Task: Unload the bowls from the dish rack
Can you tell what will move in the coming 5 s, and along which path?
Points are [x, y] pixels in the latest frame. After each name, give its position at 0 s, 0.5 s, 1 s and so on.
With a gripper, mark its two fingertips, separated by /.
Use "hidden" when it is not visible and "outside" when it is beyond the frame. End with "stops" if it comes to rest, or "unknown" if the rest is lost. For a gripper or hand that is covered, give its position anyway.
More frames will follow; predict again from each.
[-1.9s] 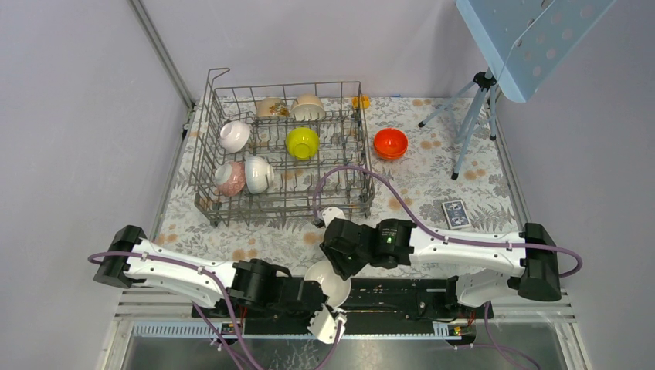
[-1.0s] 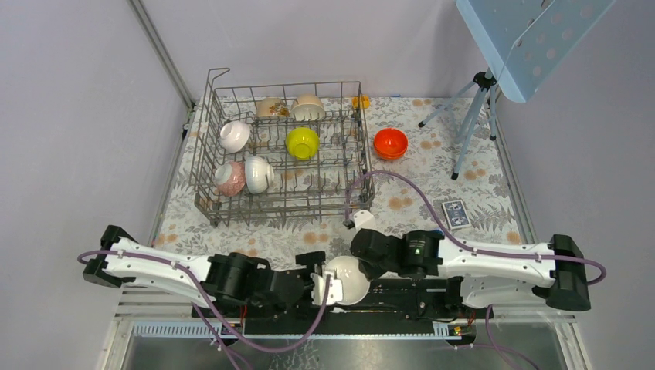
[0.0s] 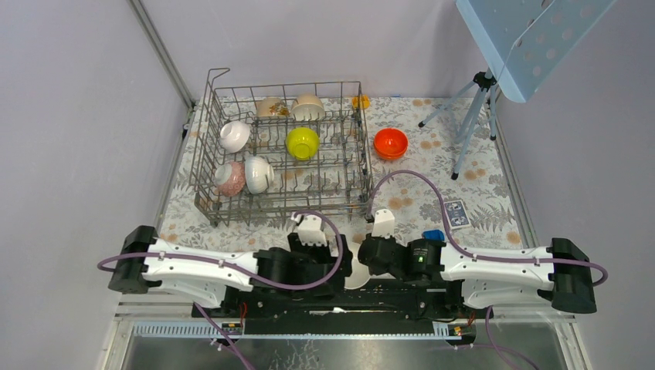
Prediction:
white bowl: [349, 267] [347, 264] [346, 263] [349, 263] [349, 266] [361, 244] [373, 232] [365, 238] [376, 230] [403, 210] [421, 189]
robot's left gripper: [319, 251]/[350, 252] [323, 254]/[343, 255] [326, 256]/[331, 256] [328, 256]/[328, 256] [328, 258]/[329, 258] [316, 247]/[343, 252] [299, 230]/[328, 235] [314, 234]/[344, 244] [322, 234]/[349, 241] [313, 236]/[341, 241] [306, 241]/[334, 244]
robot's right gripper: [368, 258]/[368, 258] [366, 256]/[366, 256] [367, 255]/[367, 255] [361, 253]/[367, 252] [366, 255]/[366, 255] [383, 237]/[383, 237] [398, 225]/[398, 225] [390, 232]/[390, 232] [382, 235]/[382, 235] [420, 214]/[420, 214] [443, 203]/[443, 203]

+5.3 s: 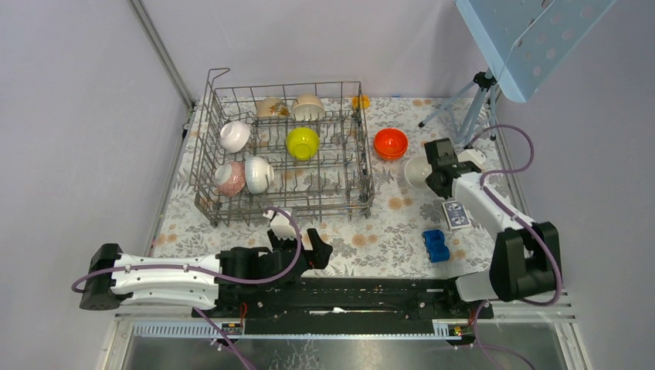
robot's left gripper: [304, 245]/[331, 246] [304, 248]/[331, 249] [305, 249]/[332, 249] [306, 249]/[333, 250] [298, 222]/[330, 225] [269, 169]/[301, 165] [241, 157]/[269, 150] [241, 157]/[262, 149] [246, 165]/[265, 157] [255, 167]/[267, 161] [264, 164]/[269, 161]
robot's right gripper: [440, 187]/[440, 187] [445, 185]/[445, 185] [438, 180]/[442, 184] [431, 172]/[447, 189] [399, 200]/[416, 209] [383, 204]/[396, 207] [375, 191]/[388, 193] [370, 185]/[382, 188] [370, 185]/[382, 188] [371, 184]/[383, 187] [376, 186]/[390, 190]

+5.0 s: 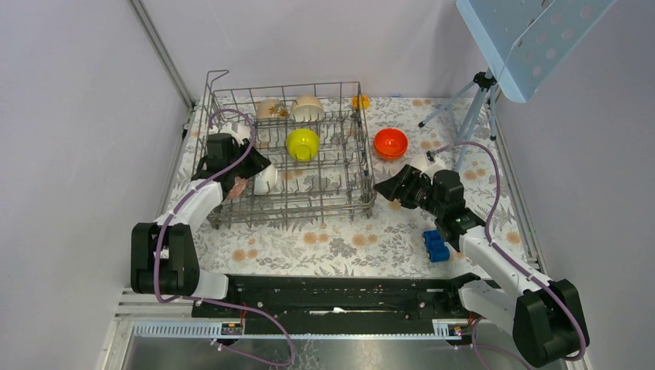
white ribbed bowl: [263, 177] [263, 178] [262, 180] [262, 180] [262, 181] [261, 181] [260, 182] [262, 173] [269, 159] [269, 150] [282, 153]
robot's left gripper: [264, 164]/[269, 161] [264, 163]/[268, 161] [265, 163]/[267, 161] [266, 163]/[268, 161] [266, 162]/[267, 161] [265, 162]/[265, 161] [262, 163]/[263, 162] [265, 153]/[265, 152] [266, 145]/[266, 144] [268, 122]/[269, 122] [294, 144]/[295, 144]
robot's right gripper: [375, 186]/[389, 190] [378, 188]/[394, 194] [369, 185]/[383, 189] [362, 188]/[369, 190] [363, 186]/[369, 189] [362, 185]/[370, 188] [360, 186]/[368, 189] [358, 187]/[366, 189] [358, 188]/[367, 191] [369, 189]/[384, 194] [375, 191]/[390, 194]

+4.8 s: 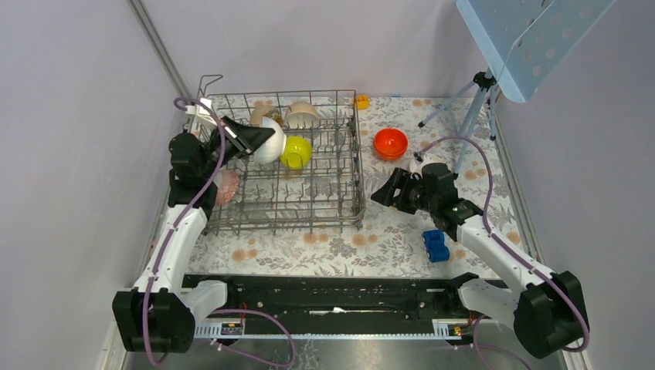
white ribbed bowl: [268, 140] [302, 171] [313, 201] [316, 211] [319, 220] [321, 225] [324, 226] [333, 225] [346, 220] [368, 204] [407, 185]
robot's left gripper: [273, 129]/[273, 128] [313, 177]/[314, 178] [326, 224]/[327, 226] [326, 244]/[326, 246] [328, 252]/[328, 254] [328, 253]/[328, 255] [330, 252]/[330, 255] [324, 217]/[331, 255] [320, 213]/[331, 251] [306, 204]/[323, 241] [287, 197]/[314, 218]
robot's right gripper: [372, 196]/[388, 201] [381, 189]/[397, 191] [374, 184]/[391, 183] [345, 202]/[362, 194] [333, 219]/[348, 209] [339, 222]/[350, 214] [341, 217]/[341, 217] [355, 216]/[355, 216] [366, 208]/[366, 208] [391, 195]/[391, 195] [432, 187]/[432, 187]

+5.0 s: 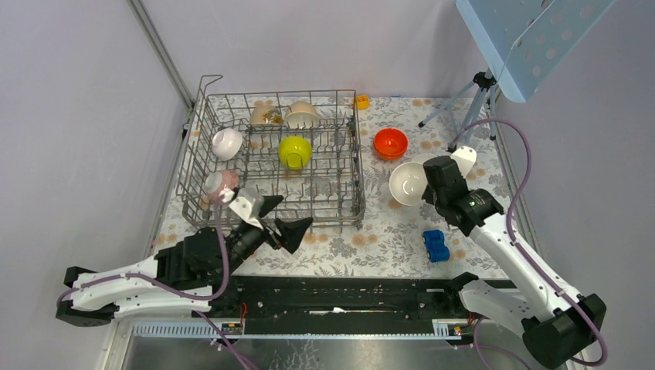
white ribbed bowl: [409, 184] [420, 172] [429, 162] stops
robot's left gripper: [285, 197]/[312, 217] [277, 212]/[302, 220] [270, 218]/[292, 224] [272, 219]/[296, 225] stops
robot's right gripper: [433, 188]/[433, 188] [442, 181]/[442, 181] [447, 176]/[447, 176] [444, 178]/[444, 178] [445, 178]/[445, 178] [442, 175]/[445, 179] [442, 172]/[446, 177] [441, 175]/[444, 178] [441, 172]/[448, 179] [444, 175]/[446, 178] [438, 169]/[449, 180]

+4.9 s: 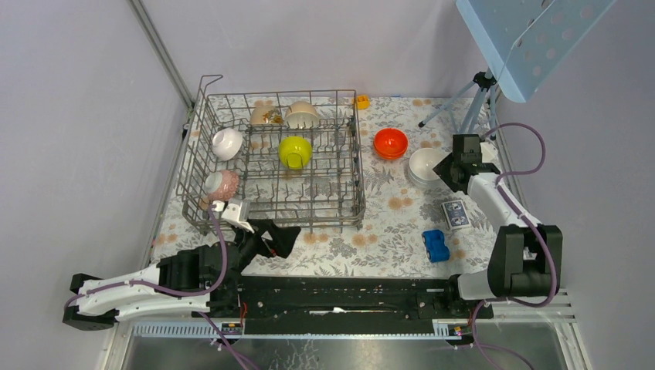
robot's left gripper: [273, 220]/[299, 227] [257, 208]/[285, 210] [239, 197]/[272, 196] [239, 198]/[275, 198] [231, 186]/[267, 184] [233, 174]/[268, 173] [224, 162]/[252, 166] [221, 167]/[246, 170] [223, 175]/[245, 178] [220, 175]/[239, 177] [221, 175]/[234, 177]
robot's right gripper: [439, 171]/[448, 181] [387, 172]/[406, 179] [349, 182]/[369, 185] [350, 177]/[359, 178] [362, 181]/[366, 182] [364, 184]/[382, 187] [368, 195]/[385, 197] [366, 202]/[382, 203] [363, 202]/[379, 203] stops

